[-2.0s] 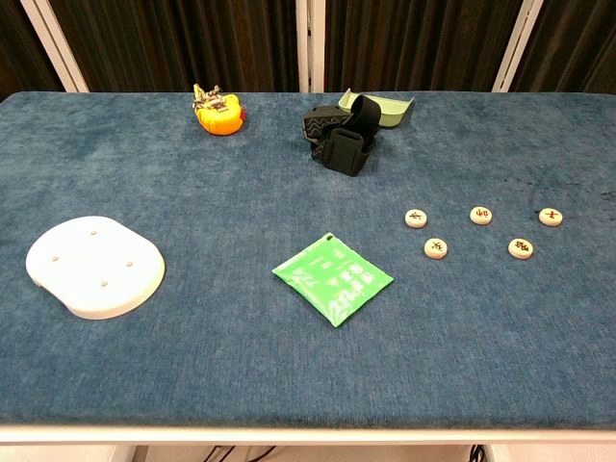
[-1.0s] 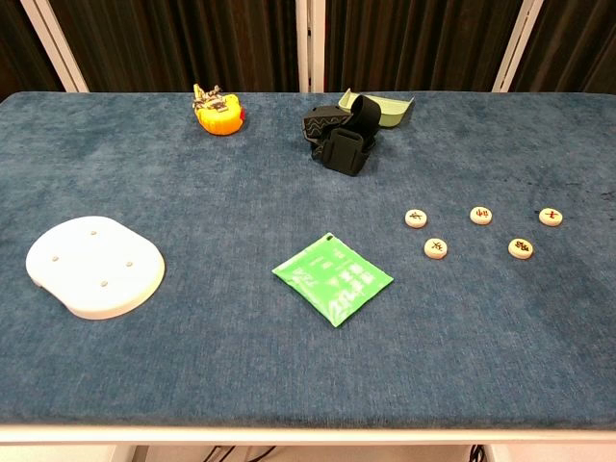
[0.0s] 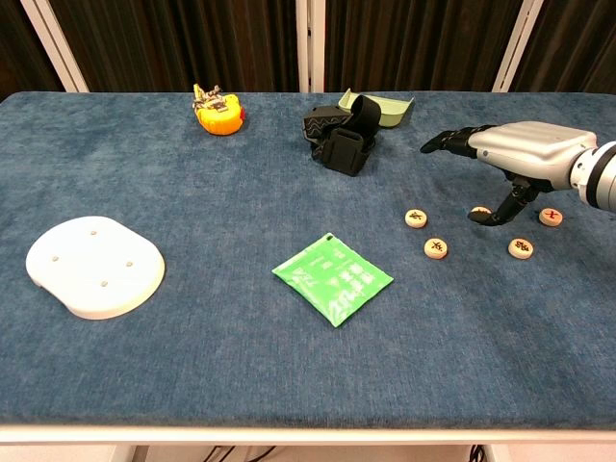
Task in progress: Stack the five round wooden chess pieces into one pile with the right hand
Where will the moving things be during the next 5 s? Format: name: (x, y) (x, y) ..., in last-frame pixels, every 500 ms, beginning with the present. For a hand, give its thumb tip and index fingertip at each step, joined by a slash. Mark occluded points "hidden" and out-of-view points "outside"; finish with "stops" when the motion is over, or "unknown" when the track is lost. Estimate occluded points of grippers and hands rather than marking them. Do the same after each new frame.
round wooden chess piece with black character: (416, 218) (416, 218) (416, 218) (417, 219) (427, 206) (485, 195) (492, 205) (485, 209) stops
silver and black robot hand: (470, 216)/(422, 150) (441, 227)/(398, 186) (429, 230)/(397, 202) (426, 229)/(407, 212) (435, 215)/(418, 200) (493, 204)/(475, 189) (500, 214)/(482, 199) (494, 218)/(475, 203) (490, 218)/(468, 200) (481, 225)/(451, 199) (468, 258)/(431, 224)

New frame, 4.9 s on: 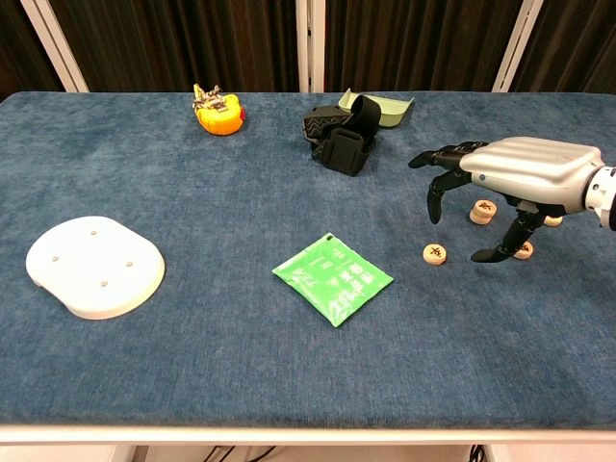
round wooden chess piece with black character: (434, 254) (434, 254) (432, 252) (435, 247) (450, 220) (477, 201) (490, 198) (488, 200) (485, 202) stops
silver and black robot hand: (473, 257)/(435, 222) (451, 263)/(416, 229) (442, 257)/(422, 241) (444, 253)/(428, 239) (460, 228)/(443, 211) (487, 208)/(470, 192) (500, 204)/(484, 189) (498, 207)/(481, 191) (496, 208)/(477, 191) (509, 201)/(485, 185) (529, 181)/(495, 192)

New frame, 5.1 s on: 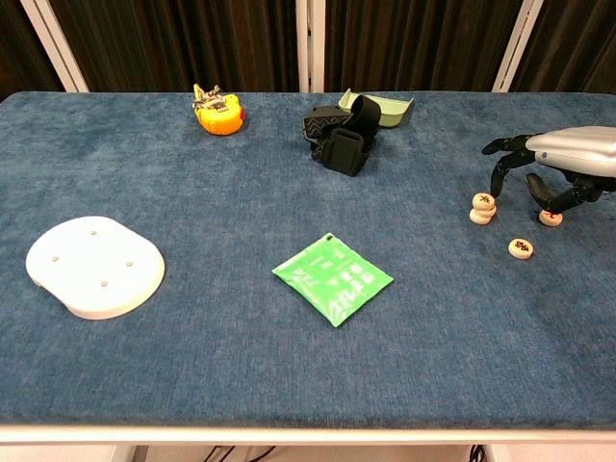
silver and black robot hand: (530, 176)/(495, 195) (521, 176)/(484, 195) (516, 176)/(480, 196) (516, 178)/(479, 197) (524, 176)/(486, 196) (525, 179)/(487, 198) (525, 175)/(486, 196) (519, 166)/(477, 190) (508, 174)/(466, 200) (508, 176)/(468, 202) (518, 181)/(475, 194)

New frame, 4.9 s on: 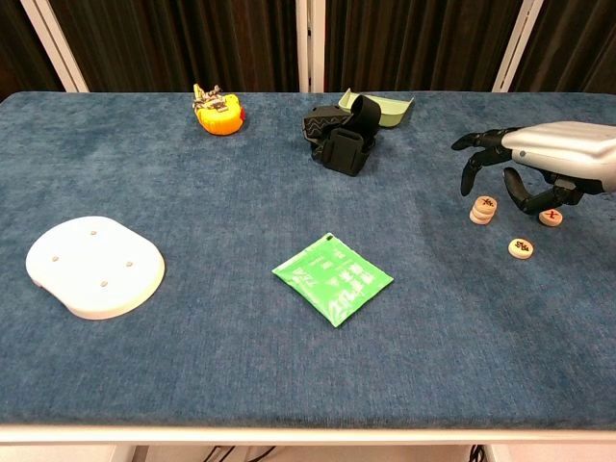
round wooden chess piece with black character: (521, 248) (521, 248) (521, 248) (521, 248) (521, 250) (520, 229) (510, 207) (498, 197) (493, 198) stops
silver and black robot hand: (508, 169)/(465, 194) (558, 228)/(514, 191) (559, 266)/(526, 226) (543, 259)/(518, 236) (535, 259)/(511, 242) (531, 239)/(508, 221) (519, 216)/(499, 199) (507, 206)/(489, 190) (502, 206)/(484, 191) (500, 207)/(481, 192) (499, 208)/(475, 188)

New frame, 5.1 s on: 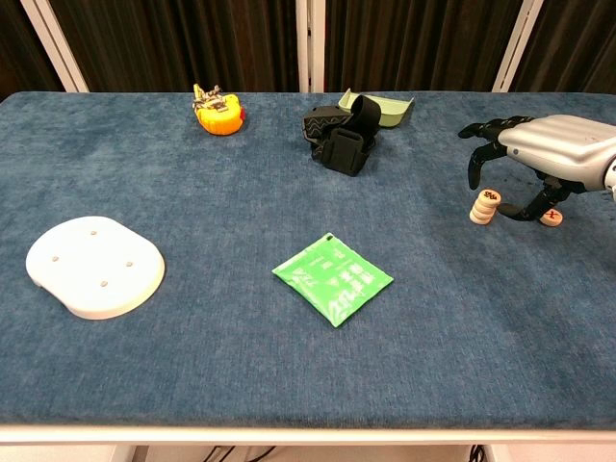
round wooden chess piece with red character: (551, 217) (551, 217) (551, 217) (551, 217) (552, 218) (549, 203) (518, 182) (501, 185) (496, 189) (492, 191) (489, 190)
silver and black robot hand: (499, 208)/(474, 188) (536, 205)/(506, 177) (567, 226)/(537, 194) (560, 231)/(536, 206) (560, 229)/(544, 210) (556, 213)/(542, 195) (525, 192)/(510, 173) (509, 195)/(494, 176) (503, 199)/(488, 179) (500, 201)/(485, 182) (503, 197)/(482, 174)

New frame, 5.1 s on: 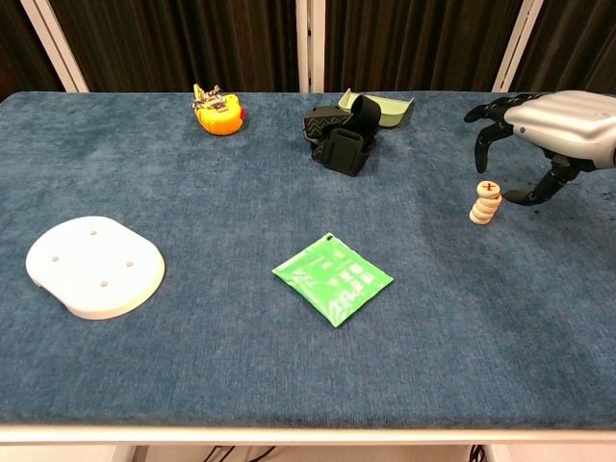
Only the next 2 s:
silver and black robot hand: (504, 195)/(481, 172) (513, 190)/(468, 168) (511, 171)/(469, 182) (518, 165)/(478, 186) (535, 146)/(484, 145)

